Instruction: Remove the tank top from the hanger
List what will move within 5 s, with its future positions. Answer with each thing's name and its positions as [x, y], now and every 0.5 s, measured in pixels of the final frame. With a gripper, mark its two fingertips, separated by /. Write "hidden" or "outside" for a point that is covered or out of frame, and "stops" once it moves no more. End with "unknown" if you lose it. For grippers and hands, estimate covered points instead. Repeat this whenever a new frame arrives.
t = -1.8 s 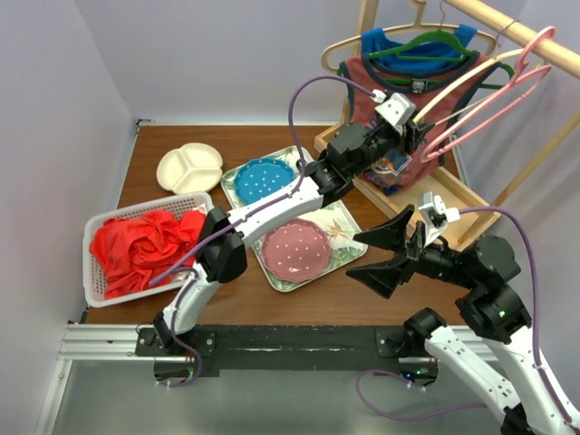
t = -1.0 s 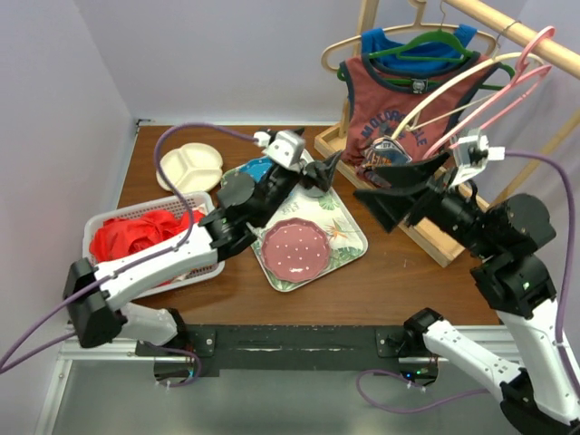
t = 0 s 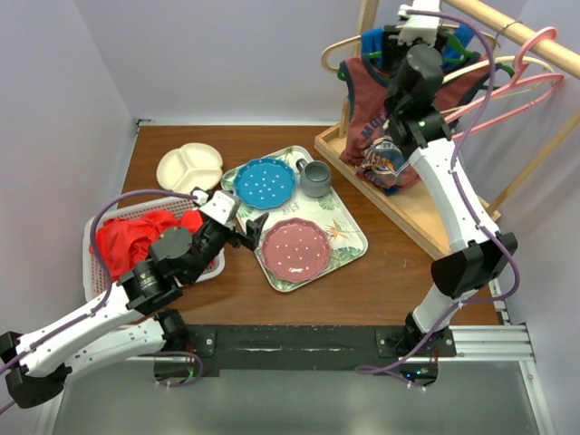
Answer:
maroon tank top with dark trim: [408, 118] [408, 118] [407, 117] [407, 115] [404, 112] [398, 115] [383, 133] [370, 148] [363, 158] [360, 160] [355, 160]
green hanger: [426, 61] [426, 61] [426, 58] [426, 57] [425, 50] [420, 52] [405, 73] [387, 95] [374, 109] [364, 115] [352, 117]
robot's left gripper: [234, 192]/[268, 212] [244, 195]/[275, 217] [242, 194]/[274, 216] [242, 195]/[274, 217] [240, 195]/[272, 216] [241, 196]/[273, 218] [247, 168]/[282, 190] [288, 119]/[324, 145] [319, 135]/[330, 145] [315, 138]/[331, 153] [314, 150]/[315, 151]
robot's right gripper: [402, 39]/[432, 40] [426, 14]/[452, 17] [433, 14]/[444, 14] [440, 11]/[441, 11] [440, 3]/[441, 3] [437, 1]/[438, 1] [418, 23]/[419, 23] [393, 50]/[394, 50] [368, 69]/[369, 69] [369, 72]/[370, 72] [360, 89]/[373, 89]

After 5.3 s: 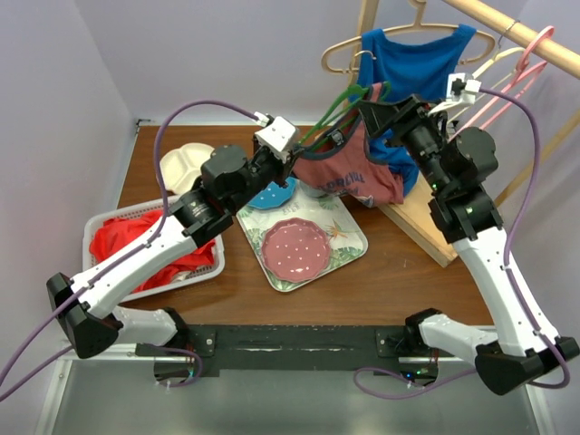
maroon tank top with dark trim: [352, 160] [353, 168] [349, 173] [346, 177] [346, 177] [344, 176] [342, 176] [339, 175] [337, 171] stops
green hanger: [345, 118] [349, 129] [345, 135] [343, 139] [343, 139] [343, 138] [343, 139] [345, 139] stops
robot's left gripper: [302, 147]/[303, 148] [302, 157]/[303, 158] [297, 166]/[298, 167] [297, 169]/[298, 170] [284, 164]/[293, 175] [279, 163]/[285, 169] [278, 163]/[278, 163] [252, 160]/[267, 166] [265, 163]/[278, 161] [263, 155]/[281, 152] [270, 146]/[285, 146]
robot's right gripper: [359, 102]/[378, 103] [342, 118]/[358, 111] [343, 114]/[360, 106] [345, 101]/[349, 99] [347, 98]/[347, 98] [350, 97]/[350, 97] [353, 98]/[353, 98] [359, 98]/[359, 98] [362, 98]/[362, 98] [366, 99]/[366, 99] [366, 103]/[366, 103]

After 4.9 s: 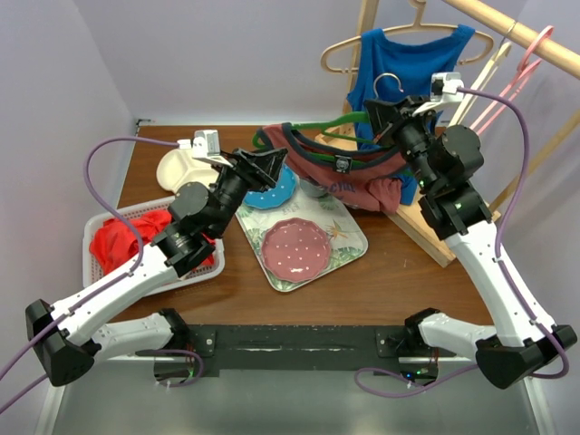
maroon tank top with dark trim: [340, 168] [339, 169] [338, 169] [337, 169] [338, 168] [340, 165] [339, 161] [339, 167] [349, 175] [366, 183] [376, 188]
green hanger: [348, 141] [346, 144] [344, 145] [343, 148] [343, 149] [352, 147] [362, 146] [363, 146] [361, 140] [355, 132] [349, 126]
robot's left gripper: [270, 148]/[285, 148] [262, 145]/[280, 144] [261, 145]/[283, 143] [263, 139]/[285, 136] [274, 137]/[274, 137] [256, 136]/[256, 136] [254, 126]/[254, 126] [251, 131]/[251, 131] [263, 154]/[263, 154] [274, 158]/[289, 166] [318, 173]/[335, 200]
robot's right gripper: [367, 101]/[367, 101] [365, 104]/[365, 104] [363, 107]/[363, 107] [362, 110]/[362, 110] [361, 112]/[361, 112] [380, 110]/[380, 110] [398, 110]/[398, 110] [398, 113]/[398, 113] [405, 95]/[405, 95] [395, 86]/[395, 86] [389, 83]/[389, 83]

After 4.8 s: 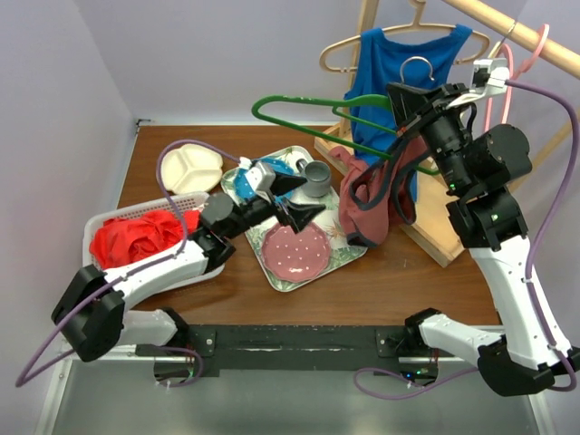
maroon tank top with dark trim: [377, 188] [374, 188] [373, 190] [376, 193] [379, 194] [373, 194] [365, 191] [361, 188] [367, 188] [364, 188] [360, 183]
green hanger: [352, 126] [344, 126] [339, 131] [337, 130] [334, 127] [327, 129] [323, 142] [316, 133] [317, 132] [314, 135] [314, 125]
cream hanger with metal hook: [472, 93] [463, 89] [458, 86] [454, 84] [452, 83] [455, 86] [463, 92] [468, 95] [470, 97] stops
pink hanger: [501, 107] [501, 107] [499, 107] [498, 107] [498, 107] [500, 110] [494, 111] [491, 113] [490, 114] [494, 111] [499, 114]
robot's left gripper: [304, 178]/[322, 202] [343, 167]/[358, 197] [364, 158]/[379, 190] [396, 176]/[396, 176] [403, 184]/[403, 184] [385, 193]/[385, 193] [370, 184]/[370, 184] [362, 172]/[363, 174] [360, 171]/[367, 183] [362, 179]/[362, 179] [352, 171]/[352, 171]
robot's right gripper: [391, 83]/[391, 83] [385, 83]/[385, 83] [382, 90]/[382, 90] [380, 87]/[380, 87] [380, 74]/[380, 74] [375, 75]/[375, 75] [350, 90]/[350, 90] [349, 86]/[349, 86] [349, 83]/[349, 83] [339, 92]/[339, 92] [343, 77]/[343, 77]

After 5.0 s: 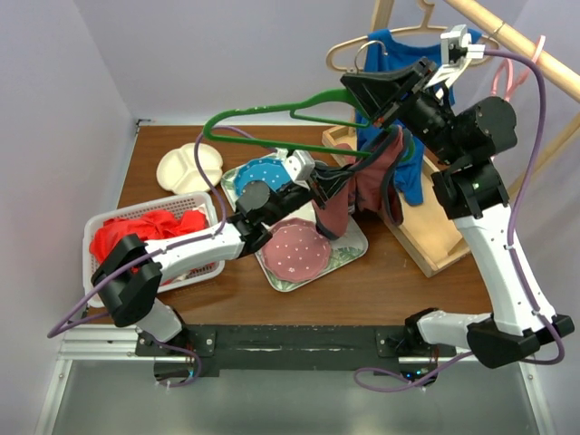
maroon tank top with dark trim: [360, 182] [362, 184] [356, 182] [352, 181] [354, 179] [355, 183] [348, 189] [322, 162] [259, 127] [142, 147] [178, 200]
green hanger: [314, 124] [336, 113] [317, 96] [302, 79] [298, 63] [296, 51] [305, 61] [321, 110] [319, 163] [322, 171] [324, 187]
pink hanger: [499, 114] [499, 112] [496, 112] [493, 112] [492, 113] [487, 110] [483, 106] [501, 115] [501, 115] [486, 109] [495, 116]
robot's left gripper: [352, 170]/[352, 170] [353, 151]/[353, 151] [351, 162]/[351, 162] [342, 174]/[342, 174] [343, 172]/[343, 172] [349, 172]/[349, 172] [351, 165]/[351, 165] [305, 108]/[305, 108] [197, 46]/[197, 46] [59, 46]/[59, 46] [156, 178]/[156, 178]
robot's right gripper: [346, 75]/[346, 75] [376, 67]/[376, 67] [363, 73]/[363, 73] [352, 40]/[352, 40] [364, 25]/[364, 25] [388, 27]/[388, 27] [374, 29]/[374, 29] [403, 72]/[403, 72] [375, 121]/[375, 121] [367, 128]/[367, 128] [359, 147]/[359, 147]

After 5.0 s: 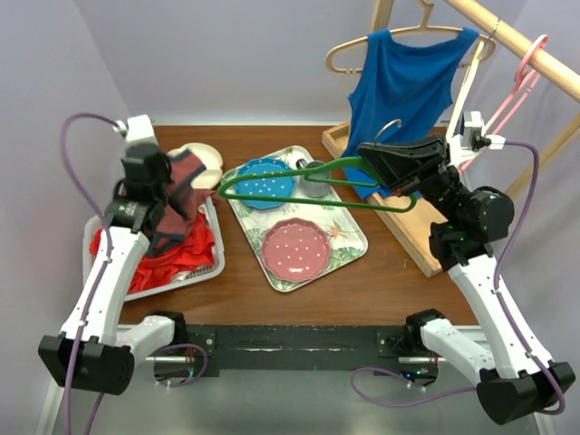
maroon tank top with dark trim: [178, 199] [177, 213] [174, 217] [170, 217] [163, 217] [136, 225] [138, 241] [147, 246] [145, 248] [146, 249] [152, 247]
green hanger: [324, 186] [324, 201] [324, 207] [325, 210] [327, 210] [328, 206] [330, 210] [333, 210] [333, 209] stops
robot's left gripper: [152, 168]/[152, 168] [129, 213]/[158, 192] [129, 178]/[161, 168] [149, 191]/[168, 187] [134, 180]/[134, 180] [78, 191]/[78, 191] [117, 187]/[117, 187] [168, 231]/[168, 231] [145, 213]/[161, 194] [113, 240]/[123, 222] [132, 257]/[142, 235]
robot's right gripper: [360, 146]/[360, 146] [353, 160]/[353, 160] [351, 168]/[351, 168] [348, 169]/[348, 169] [347, 168]/[347, 168] [348, 164]/[348, 164] [354, 169]/[354, 169] [354, 168]/[354, 168] [351, 167]/[351, 167] [351, 169]/[351, 169] [352, 163]/[352, 163]

